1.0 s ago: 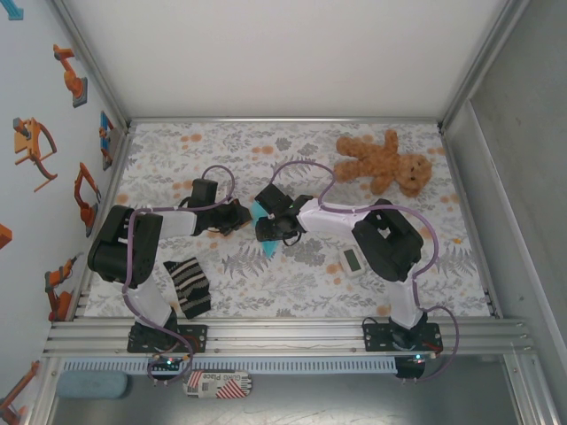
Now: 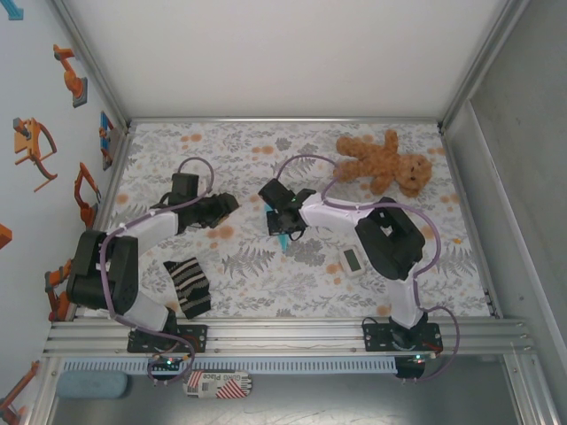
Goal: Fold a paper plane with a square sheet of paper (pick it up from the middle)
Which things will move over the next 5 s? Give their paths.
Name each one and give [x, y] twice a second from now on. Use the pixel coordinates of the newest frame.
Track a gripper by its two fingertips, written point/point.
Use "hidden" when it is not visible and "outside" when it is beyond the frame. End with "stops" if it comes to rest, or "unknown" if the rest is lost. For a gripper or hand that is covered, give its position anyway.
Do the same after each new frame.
blue paper plane: [277, 226] [284, 215] [291, 204] [290, 201] [289, 199] [287, 197] [291, 194] [294, 189] stops
robot's left gripper: [229, 214]/[238, 207] [207, 220]/[226, 208] [207, 222]/[226, 211] [207, 224]/[227, 212] [205, 225]/[228, 212] [202, 226]/[226, 212] [195, 221]/[220, 209] [168, 201]/[196, 188] [142, 210]/[174, 200] [149, 203]/[179, 198] [156, 205]/[185, 202]
robot's right gripper: [279, 226]/[280, 226] [292, 205]/[293, 205] [293, 207]/[297, 207] [293, 207]/[298, 207] [290, 203]/[299, 203] [289, 202]/[298, 201] [290, 197]/[300, 197] [322, 168]/[343, 169] [405, 205]/[437, 218] [404, 205]/[434, 218] [392, 199]/[422, 208]

